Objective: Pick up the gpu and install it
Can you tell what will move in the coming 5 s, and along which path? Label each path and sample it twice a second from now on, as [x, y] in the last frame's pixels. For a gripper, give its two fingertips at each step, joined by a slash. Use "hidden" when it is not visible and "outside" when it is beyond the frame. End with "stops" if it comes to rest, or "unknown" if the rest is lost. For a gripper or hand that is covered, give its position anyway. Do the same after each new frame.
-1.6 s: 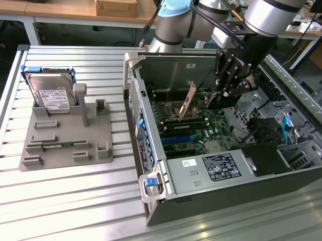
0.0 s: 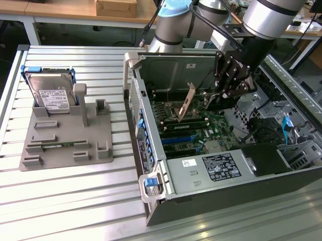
graphics card with metal bracket: [210, 101] [210, 101] [210, 102] [209, 102] [209, 102] [209, 103] [208, 103] [208, 104] [208, 104] [207, 104] [203, 106]
robot gripper: [216, 104]/[215, 99] [216, 104]/[215, 100] [215, 105]/[214, 100] [215, 105]/[214, 101] [215, 105]/[214, 101] [214, 106]/[213, 101] [214, 106]/[213, 102] [214, 107]/[213, 102] [214, 107]/[213, 102] [214, 107]/[213, 103] [210, 109]/[209, 104]

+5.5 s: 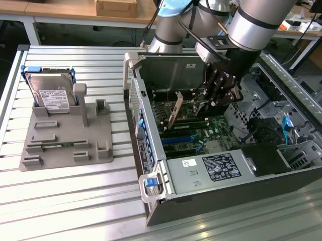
graphics card with metal bracket: [199, 108] [195, 111] [192, 114] [189, 117] [186, 120] [183, 124] [181, 127] stops
robot gripper: [205, 111]/[204, 106] [202, 114]/[201, 109] [199, 117]/[198, 112] [195, 121]/[194, 116] [192, 124]/[191, 120] [189, 127]/[188, 123] [186, 131]/[185, 126] [184, 131]/[184, 127] stops

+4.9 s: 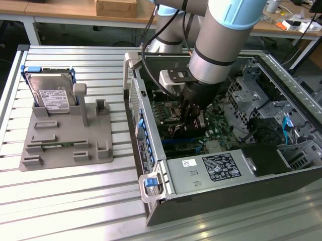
robot gripper: [183, 133]/[182, 128] [183, 133]/[182, 128] [182, 133]/[182, 128] [182, 134]/[182, 129] [182, 134]/[181, 129] [182, 135]/[181, 129] [183, 133]/[182, 126] [186, 129]/[185, 122] [192, 123]/[191, 116] [203, 116]/[201, 110] [202, 115]/[200, 109]

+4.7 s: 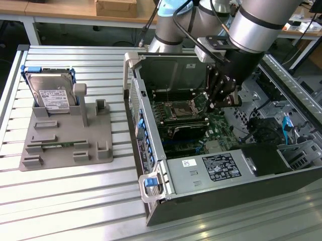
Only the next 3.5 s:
robot gripper: [207, 113]/[205, 107] [198, 116]/[197, 111] [190, 118]/[189, 114] [182, 120]/[181, 117] [177, 124]/[176, 121] [175, 127]/[174, 124] stops

